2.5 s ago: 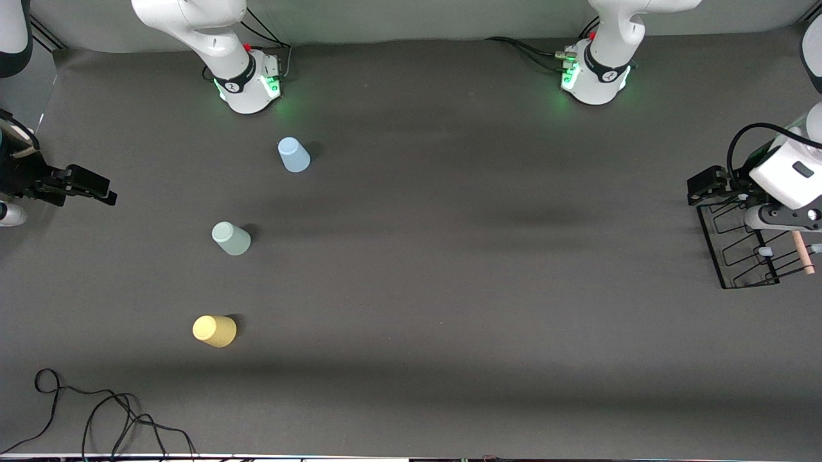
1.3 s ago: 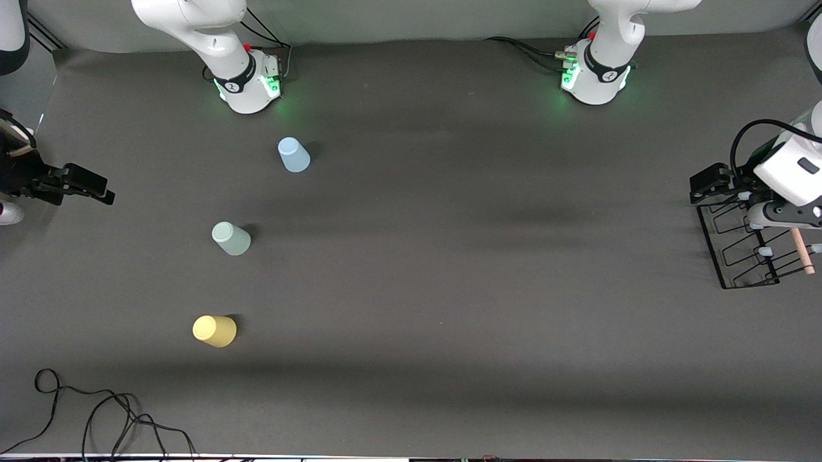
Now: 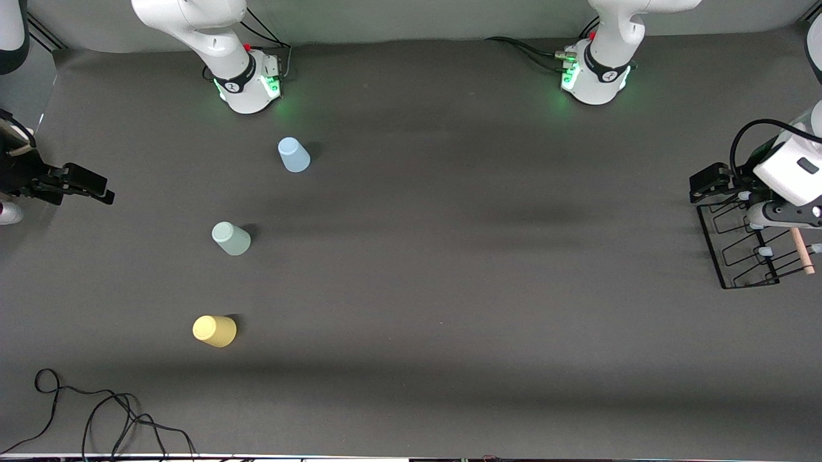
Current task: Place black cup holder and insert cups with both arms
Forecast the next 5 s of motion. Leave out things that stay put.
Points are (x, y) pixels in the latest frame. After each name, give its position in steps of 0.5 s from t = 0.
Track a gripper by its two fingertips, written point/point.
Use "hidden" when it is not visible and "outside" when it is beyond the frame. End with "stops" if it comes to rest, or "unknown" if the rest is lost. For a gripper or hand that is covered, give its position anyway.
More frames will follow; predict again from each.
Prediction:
robot's left gripper: (693, 199)/(748, 202) (693, 199)/(747, 202) (693, 199)/(747, 202) (693, 199)/(747, 202) (697, 197)/(752, 200) (759, 193)/(813, 194) (816, 196)/outside outside (785, 245)/outside (785, 246)/(810, 247) (789, 246)/(797, 247)

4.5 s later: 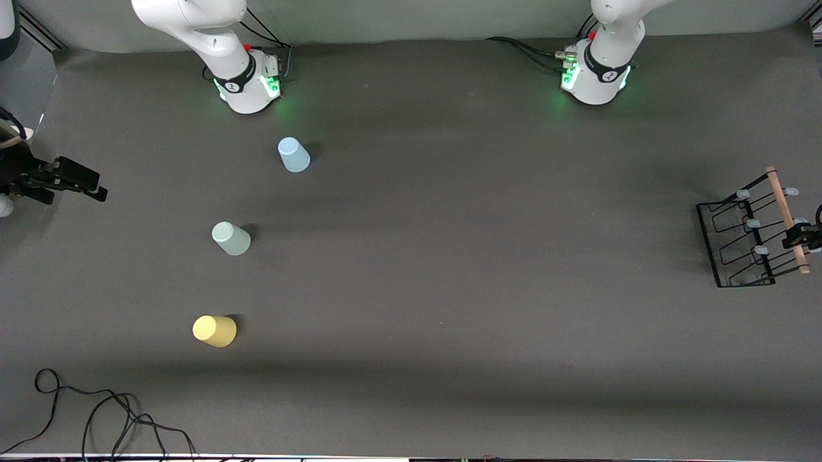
black wire cup holder with wooden handle: (756, 234) (760, 234) (745, 229) (674, 228) (579, 221) (476, 212) (411, 216) (390, 213) stops
robot's left gripper: (785, 246)/(810, 247) (789, 246)/(797, 247) (771, 240)/(778, 242) (697, 243)/(704, 245) (589, 237)/(596, 237) (476, 222)/(483, 222) (403, 227)/(410, 226) (381, 219)/(388, 218) (381, 220)/(388, 220) (371, 221)/(403, 218) (422, 212)/(466, 207)
robot's right gripper: (54, 199)/(103, 197) (55, 199)/(104, 197) (55, 199)/(104, 196) (54, 199)/(103, 196) (53, 199)/(102, 196) (51, 198)/(100, 197) (52, 198)/(100, 197) (54, 198)/(102, 197) (54, 198)/(102, 197) (86, 183)/(133, 180) (130, 195)/(172, 191)

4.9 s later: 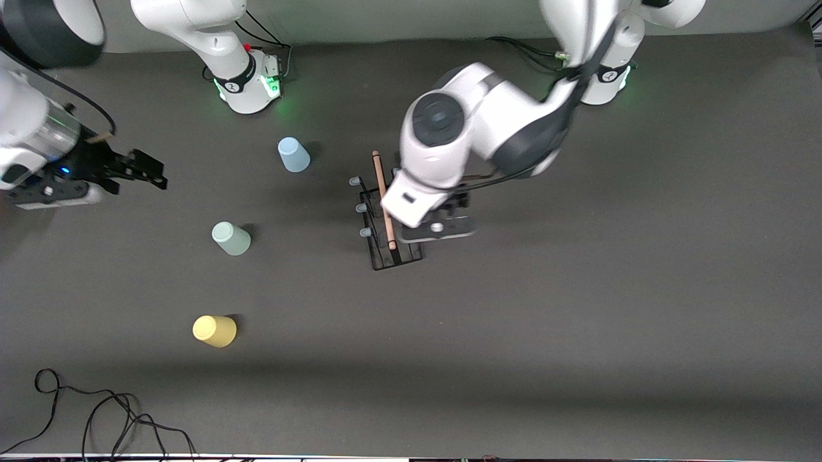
pale green cup: (231, 239) (231, 239) (231, 239) (231, 239) (230, 240) (210, 228) (244, 209) (309, 189) (350, 182) (357, 187) (361, 188)
robot's left gripper: (407, 216)/(449, 211) (527, 186)/(580, 185) (646, 180)/(705, 183) (717, 188)/(776, 189) (698, 188)/(753, 190) (686, 181)/(740, 185) stops
robot's right gripper: (121, 190)/(165, 186) (162, 212)/(199, 210) (187, 234)/(221, 234) (204, 237)/(236, 236) (214, 235)/(236, 234) (190, 227)/(215, 226) (249, 184)/(277, 185) (322, 156)/(349, 159) (337, 172)/(363, 175) (342, 183)/(366, 186) (326, 179)/(363, 185)

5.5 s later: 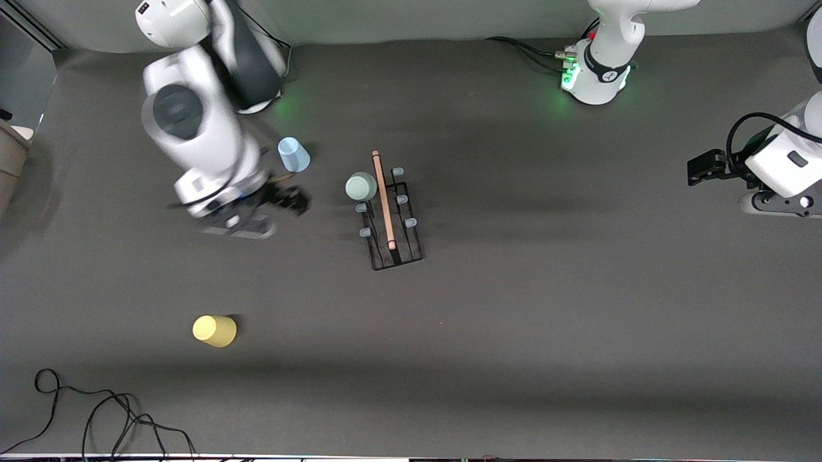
yellow cup: (214, 331) (214, 331) (214, 331) (214, 331) (214, 330) (201, 319) (246, 277) (326, 236) (364, 225) (367, 234) (368, 238)
robot's right gripper: (258, 206)/(300, 211) (167, 279)/(207, 280) (177, 323)/(214, 320) (191, 333)/(226, 329) (193, 333)/(224, 329) (191, 326)/(216, 322) (214, 275)/(244, 273) (321, 225)/(351, 229) (346, 217)/(374, 221) (350, 228)/(377, 233) (350, 236)/(376, 241)

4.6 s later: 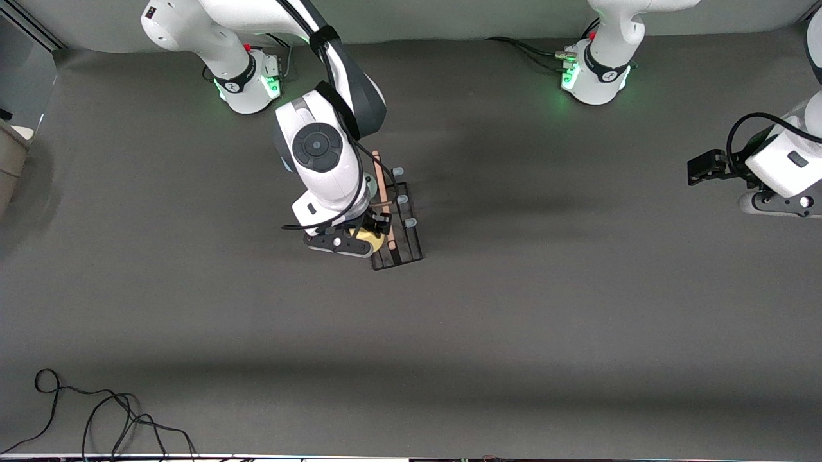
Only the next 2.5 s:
robot's right gripper: (350, 230)/(377, 234) (349, 236)/(377, 241) (326, 215)/(367, 222) (240, 178)/(288, 185) (124, 190)/(173, 191) (61, 192)/(108, 193)

